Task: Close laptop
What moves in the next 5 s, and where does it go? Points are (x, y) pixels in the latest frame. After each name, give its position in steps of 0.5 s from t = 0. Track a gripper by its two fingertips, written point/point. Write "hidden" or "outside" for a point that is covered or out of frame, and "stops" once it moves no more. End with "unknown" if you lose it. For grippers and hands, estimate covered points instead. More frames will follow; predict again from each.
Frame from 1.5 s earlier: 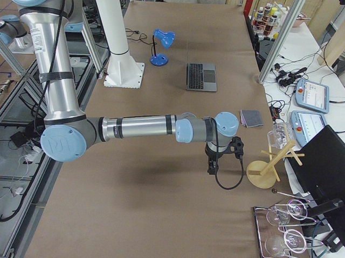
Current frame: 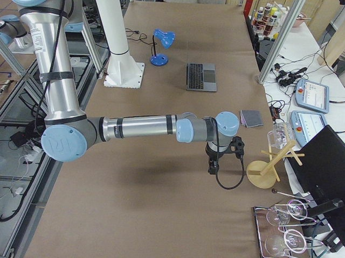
robot's left gripper: outside outside outside outside (209, 7)/(209, 10) (203, 20)/(205, 22) (191, 28)/(193, 30) (184, 35)/(186, 36) (180, 38)/(181, 39) (177, 41)/(177, 41) (176, 45)/(176, 45)
robot's right gripper: (208, 153)/(210, 171) (208, 153)/(210, 171) (212, 149)/(215, 166) (217, 132)/(222, 148) (217, 111)/(221, 126) (208, 83)/(208, 97) (191, 68)/(189, 80) (180, 65)/(178, 75) (174, 65)/(173, 69) (168, 65)/(168, 66) (169, 67)/(169, 67)

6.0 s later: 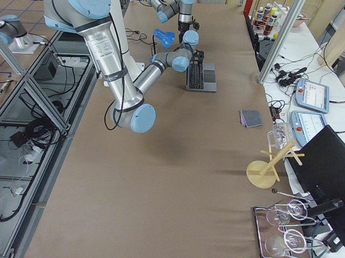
robot's left gripper: (180, 51)/(180, 51) (184, 51)/(184, 51) (192, 54)/(192, 54) (203, 61)/(203, 61) (207, 63)/(207, 63) (210, 65)/(210, 66) (211, 67)/(211, 67) (213, 63)/(214, 65) (214, 43)/(218, 47) (208, 23)/(211, 27) (202, 7)/(204, 13)
robot's right gripper: (182, 69)/(182, 69) (187, 67)/(187, 67) (197, 67)/(197, 67) (206, 73)/(206, 73) (210, 78)/(210, 78) (210, 80)/(210, 80) (212, 77)/(212, 77) (220, 75)/(220, 76) (232, 80)/(231, 89) (239, 107)/(242, 120) (220, 140)/(222, 156)

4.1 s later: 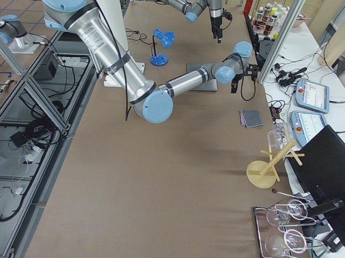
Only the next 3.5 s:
robot's left gripper: (214, 39)/(218, 43) (207, 20)/(210, 24) (201, 6)/(203, 11) outside/(198, 1) outside stops
robot's right gripper: (233, 82)/(232, 92) (238, 113)/(242, 127) (216, 143)/(218, 159) (199, 155)/(201, 172) (199, 153)/(201, 171) (200, 148)/(201, 166) (199, 144)/(199, 161) (195, 148)/(194, 166)

